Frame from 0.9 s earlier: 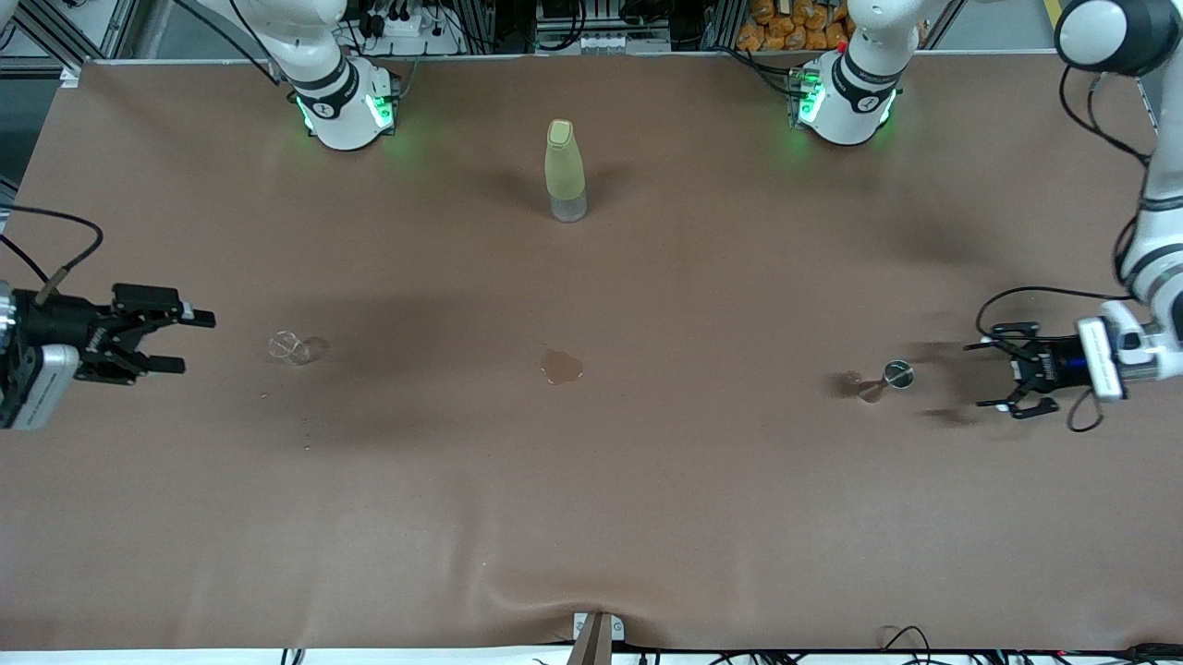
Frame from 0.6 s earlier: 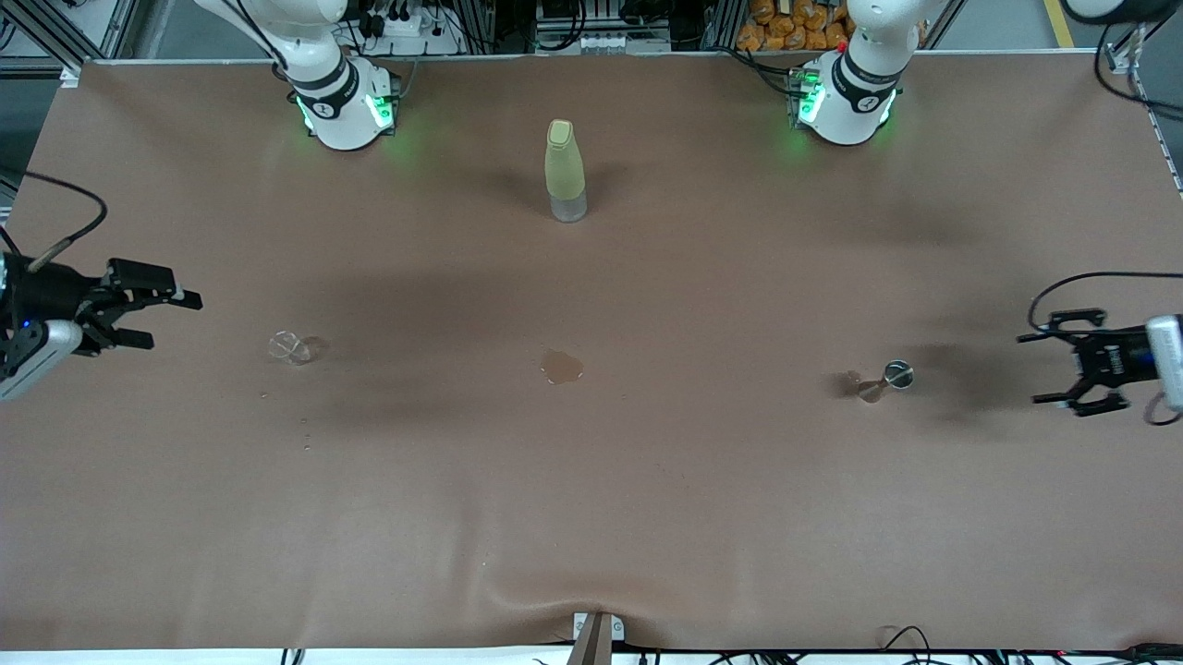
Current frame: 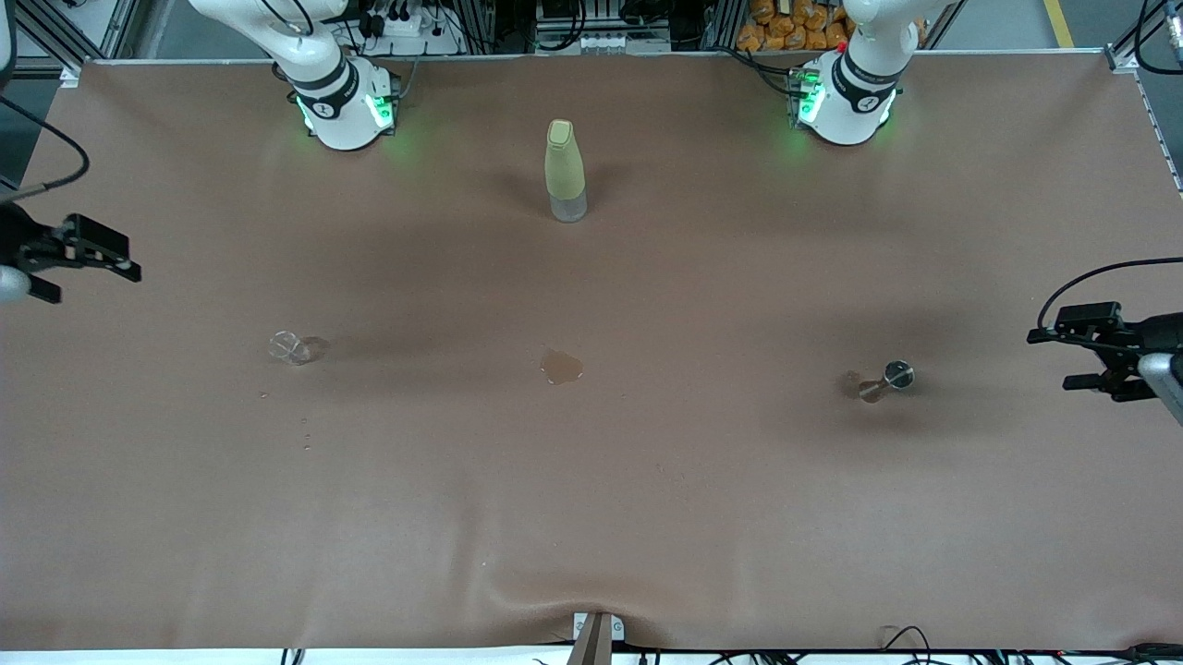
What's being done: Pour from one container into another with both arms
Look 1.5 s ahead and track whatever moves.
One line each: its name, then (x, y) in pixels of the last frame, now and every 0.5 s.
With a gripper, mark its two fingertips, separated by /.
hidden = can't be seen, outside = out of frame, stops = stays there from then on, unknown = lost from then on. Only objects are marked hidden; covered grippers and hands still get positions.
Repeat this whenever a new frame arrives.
left gripper: (140, 273)/(61, 294) (124, 247)/(42, 255) (115, 242)/(32, 244) (111, 242)/(28, 244)
right gripper: (1028, 340)/(1063, 384) (1028, 363)/(1067, 415) (1038, 361)/(1088, 420) (1052, 360)/(1110, 413)

